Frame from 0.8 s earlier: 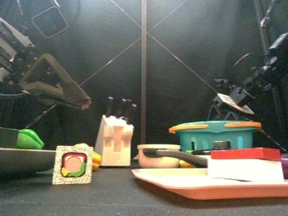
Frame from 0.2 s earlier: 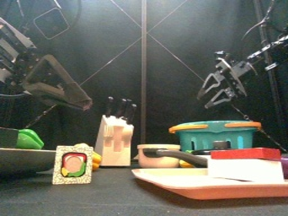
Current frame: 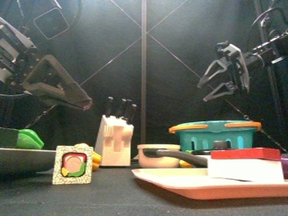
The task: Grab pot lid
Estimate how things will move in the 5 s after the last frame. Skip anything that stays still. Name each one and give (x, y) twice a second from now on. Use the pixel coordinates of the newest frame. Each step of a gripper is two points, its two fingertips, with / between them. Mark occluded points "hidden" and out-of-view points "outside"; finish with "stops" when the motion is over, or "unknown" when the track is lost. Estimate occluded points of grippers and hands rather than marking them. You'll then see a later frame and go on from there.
left gripper: (90, 103)/(86, 108) (91, 103)/(86, 108) (91, 103)/(86, 108) (90, 104)/(85, 109) (86, 91)/(86, 100) (73, 71)/(79, 85) (49, 74)/(56, 88) (46, 79)/(52, 92) (47, 84)/(53, 96) (47, 87)/(53, 99) (47, 88)/(53, 99)
right gripper: (199, 87)/(205, 100) (212, 87)/(214, 107) (217, 94)/(220, 116) (221, 101)/(224, 124) (202, 99)/(207, 123) (165, 89)/(174, 115) (143, 84)/(155, 111) (150, 82)/(161, 108) (162, 81)/(173, 105) (169, 81)/(179, 105) (167, 83)/(178, 108)

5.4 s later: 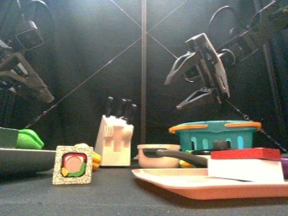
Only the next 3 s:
right gripper: (166, 83)/(178, 108) (180, 99)/(192, 119) (193, 114)/(206, 130) (207, 129)/(220, 142) (212, 125)/(225, 133) (221, 136)/(230, 142) (226, 148)/(233, 148)

